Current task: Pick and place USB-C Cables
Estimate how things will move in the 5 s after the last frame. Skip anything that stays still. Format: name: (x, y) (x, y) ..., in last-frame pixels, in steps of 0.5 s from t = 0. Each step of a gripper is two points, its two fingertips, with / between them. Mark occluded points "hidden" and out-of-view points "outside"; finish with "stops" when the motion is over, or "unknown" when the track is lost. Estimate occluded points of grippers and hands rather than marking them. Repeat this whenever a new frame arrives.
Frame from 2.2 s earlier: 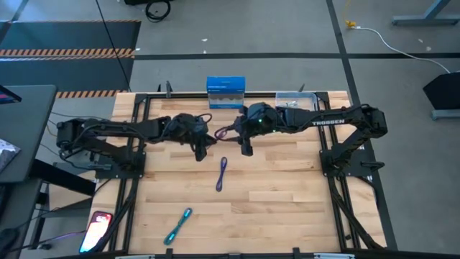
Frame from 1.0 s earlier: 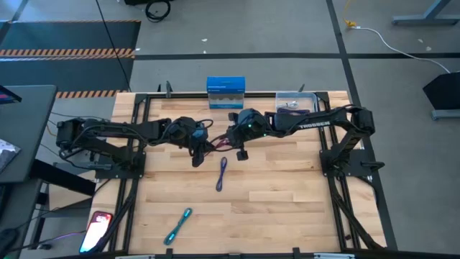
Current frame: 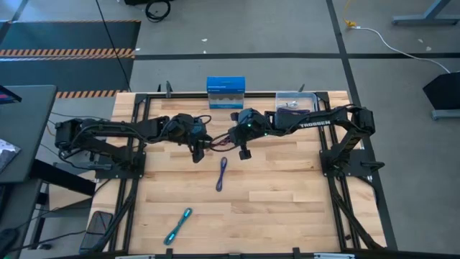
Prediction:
red coiled cable: (223, 142) (264, 123) (296, 108) (300, 109) stops
purple coiled cable: (221, 174) (221, 174) (221, 174) (221, 174) (221, 174) (221, 174) (221, 174) (221, 174) (220, 174) (221, 165) (244, 137)
robot's left gripper: (213, 140)/(214, 145) (201, 131)/(202, 138) (214, 119)/(215, 126) (210, 116)/(211, 122) (211, 118)/(211, 124) (210, 128)/(210, 133) (204, 142)/(204, 147) (198, 142)/(199, 147) stops
robot's right gripper: (224, 141)/(224, 141) (264, 105)/(264, 105) (299, 101)/(299, 101) (306, 103)/(306, 103) (297, 106)/(299, 102) (273, 115)/(274, 109) (240, 158)/(237, 153) (226, 172)/(222, 168) (223, 174)/(219, 170) (223, 171)/(221, 169) (247, 133)/(247, 133)

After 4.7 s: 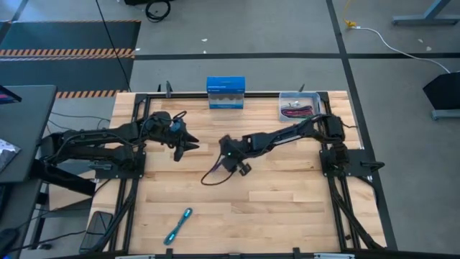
purple coiled cable: (222, 160) (265, 121) (290, 106) (295, 109) (297, 110) (297, 110) (297, 110) (297, 110) (297, 110) (297, 110) hidden
teal coiled cable: (178, 227) (178, 227) (178, 227) (178, 227) (178, 227) (178, 227) (178, 227) (178, 226) (189, 212) (216, 175) (238, 139)
robot's left gripper: (199, 141)/(199, 146) (200, 140)/(200, 145) (200, 147)/(200, 152) (197, 161)/(197, 166) (180, 194)/(181, 197) (179, 206)/(181, 209) (180, 214)/(182, 218) (182, 214)/(185, 218) (193, 209)/(193, 209) (221, 165)/(221, 165) (237, 135)/(237, 135)
robot's right gripper: (226, 160)/(225, 160) (270, 114)/(270, 114) (298, 102)/(298, 102) (300, 108)/(302, 101) (291, 108)/(293, 100) (289, 109)/(291, 102) (286, 113)/(289, 106) (283, 117)/(286, 110) (279, 128)/(281, 121) (271, 128)/(272, 121) (250, 131)/(250, 122)

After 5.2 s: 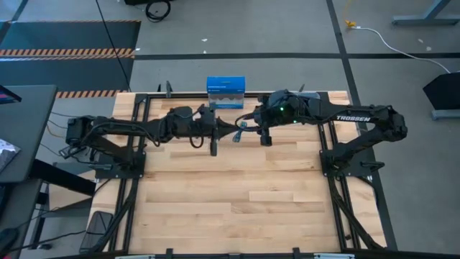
teal coiled cable: (239, 131) (239, 132) (239, 129) (240, 125) hidden hidden (299, 104) (299, 105) hidden hidden hidden
clear plastic container: (299, 106) (299, 106) (299, 106) (299, 106) (299, 106) (299, 106) (299, 106) (299, 106) (299, 107) (290, 118) (276, 132)
robot's left gripper: (238, 128)/(238, 128) (238, 122)/(238, 123) (237, 120)/(237, 120) (237, 123)/(237, 123) (229, 124)/(229, 128) (209, 139)/(210, 146) (203, 143)/(204, 149) (203, 146)/(204, 153) (204, 152)/(204, 158) (204, 151)/(204, 157) (203, 148)/(204, 154)
robot's right gripper: (245, 128)/(245, 120) (241, 131)/(240, 122) (241, 131)/(240, 123) (234, 132)/(233, 125) (251, 119)/(251, 118) (300, 98)/(300, 97) (302, 104)/(303, 102) (301, 112)/(303, 103) (298, 124)/(299, 118) (293, 125)/(293, 125) (275, 148)/(275, 148)

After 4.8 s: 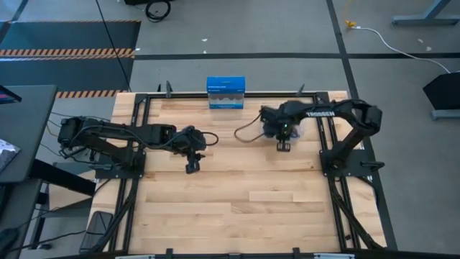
teal coiled cable: hidden (257, 142) (241, 146) (236, 147) stops
clear plastic container: (283, 125) (260, 145) (242, 152) (237, 154) stops
robot's left gripper: (204, 150)/(204, 156) (204, 147)/(205, 153) (208, 140)/(209, 147) (206, 140)/(207, 147) (207, 141)/(208, 148) (207, 141)/(208, 148) (211, 140)/(211, 147) (203, 141)/(204, 148) (195, 143)/(195, 149) (188, 144)/(188, 151) (188, 148)/(187, 154)
robot's right gripper: (281, 139)/(281, 139) (259, 163)/(259, 163) (242, 167)/(242, 167) (233, 172)/(233, 172) (233, 173)/(232, 172) (233, 175)/(233, 170) (238, 168)/(238, 163) (258, 155)/(258, 150) (273, 150)/(273, 145) (282, 152)/(281, 147) (286, 154)/(285, 149)

